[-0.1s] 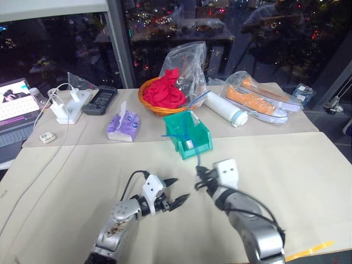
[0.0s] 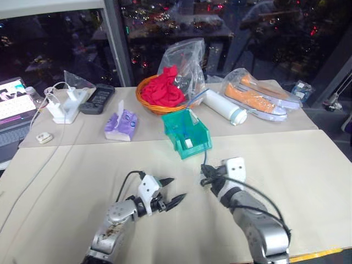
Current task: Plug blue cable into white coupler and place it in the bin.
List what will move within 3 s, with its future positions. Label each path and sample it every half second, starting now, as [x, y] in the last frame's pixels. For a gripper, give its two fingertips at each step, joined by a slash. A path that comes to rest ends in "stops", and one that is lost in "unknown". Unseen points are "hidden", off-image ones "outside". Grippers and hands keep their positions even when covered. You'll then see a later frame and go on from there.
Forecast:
blue cable with white coupler: [198, 145] [197, 134] [195, 123] [194, 113] stops
left gripper: [175, 178]/[186, 193] [173, 177]/[185, 191] [171, 175]/[184, 189] [169, 174]/[183, 187] [158, 172]/[173, 185] [144, 173]/[160, 184] [142, 174]/[158, 184]
right gripper: [202, 164]/[201, 168] [199, 150]/[197, 153] [195, 135]/[194, 139] [194, 120]/[192, 123] [205, 123]/[197, 130] [210, 152]/[197, 168] [207, 160]/[195, 175]

